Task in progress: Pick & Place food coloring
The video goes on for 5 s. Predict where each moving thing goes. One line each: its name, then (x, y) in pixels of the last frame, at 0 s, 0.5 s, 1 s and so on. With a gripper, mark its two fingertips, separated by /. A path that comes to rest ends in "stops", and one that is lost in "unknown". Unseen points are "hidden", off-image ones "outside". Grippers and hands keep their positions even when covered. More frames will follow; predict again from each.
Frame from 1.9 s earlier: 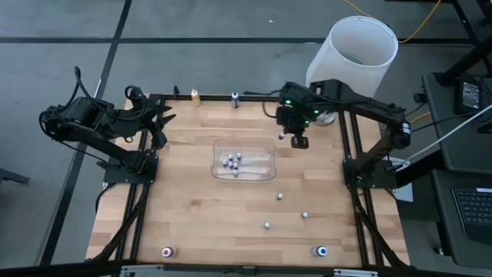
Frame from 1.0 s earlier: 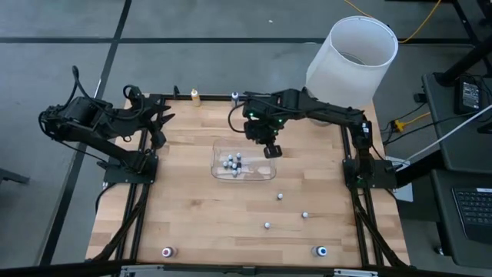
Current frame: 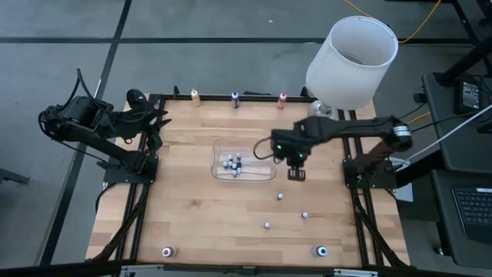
small white-capped food coloring bottle: (280, 197) hidden hidden hidden hidden hidden hidden hidden hidden (266, 142) (256, 147)
robot's right gripper: (290, 167)/(290, 166) (286, 190)/(287, 183) (283, 200)/(283, 189) (280, 201)/(281, 191) (279, 200)/(279, 195) (280, 201)/(280, 197) (295, 197)/(295, 194) (299, 168)/(300, 165) (296, 155)/(296, 151) (266, 143)/(266, 140) (252, 150)/(251, 147)

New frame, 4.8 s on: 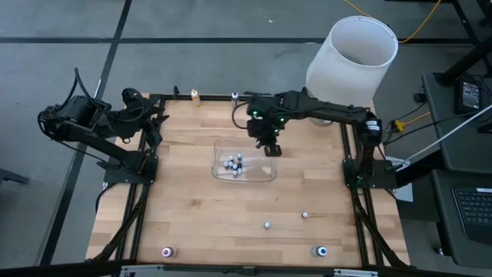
robot's right gripper: (258, 147)/(257, 144) (250, 149)/(249, 146) (248, 156)/(247, 153) (243, 155)/(243, 152) (242, 154)/(242, 151) (243, 156)/(242, 153) (244, 156)/(243, 151) (242, 155)/(241, 149) (245, 154)/(245, 148) (238, 157)/(242, 152) (237, 164)/(241, 159)

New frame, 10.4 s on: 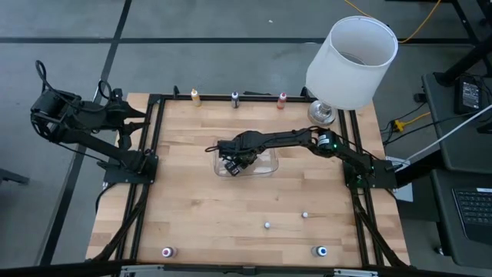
robot's right gripper: (244, 164)/(246, 162) (238, 162)/(241, 160) (237, 159)/(239, 157) (239, 165)/(242, 157) (240, 166)/(240, 159) (238, 164)/(238, 157) (242, 164)/(242, 157) stops

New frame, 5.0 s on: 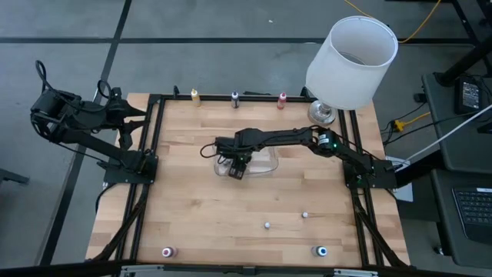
robot's right gripper: (238, 166)/(241, 160) (238, 166)/(242, 160) (238, 163)/(242, 158) (237, 163)/(241, 158) (237, 164)/(241, 159) (236, 165)/(242, 158) (237, 166)/(243, 159) (238, 167)/(244, 160) (240, 164)/(241, 162) (247, 163)/(248, 162) (248, 161)/(250, 159)

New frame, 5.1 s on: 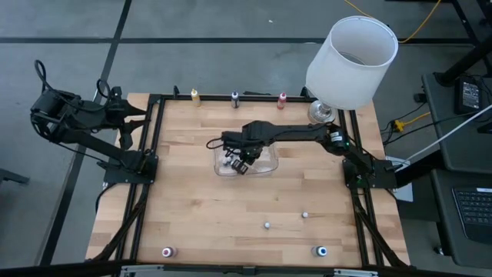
dark red food coloring bottle: hidden hidden (231, 138) (229, 134) (230, 133) (230, 133) (230, 133) (230, 133) (224, 123) (216, 113) (210, 108)
robot's left gripper: (150, 114)/(152, 121) (155, 117)/(156, 123) (194, 129)/(196, 140) (225, 127)/(226, 141) (227, 129)/(228, 140) (228, 130)/(229, 141) (228, 132)/(229, 138) (228, 133)/(229, 137) (222, 118)/(223, 123) (208, 107)/(209, 111) (197, 101)/(198, 105)
robot's right gripper: (248, 160)/(250, 158) (250, 150)/(252, 148) (237, 145)/(238, 142) (233, 137)/(233, 133) (234, 136)/(234, 133) (233, 136)/(233, 133) (233, 137)/(233, 133) (233, 137)/(233, 132) (245, 128)/(246, 117) (217, 122)/(216, 110) (213, 102)/(212, 91)

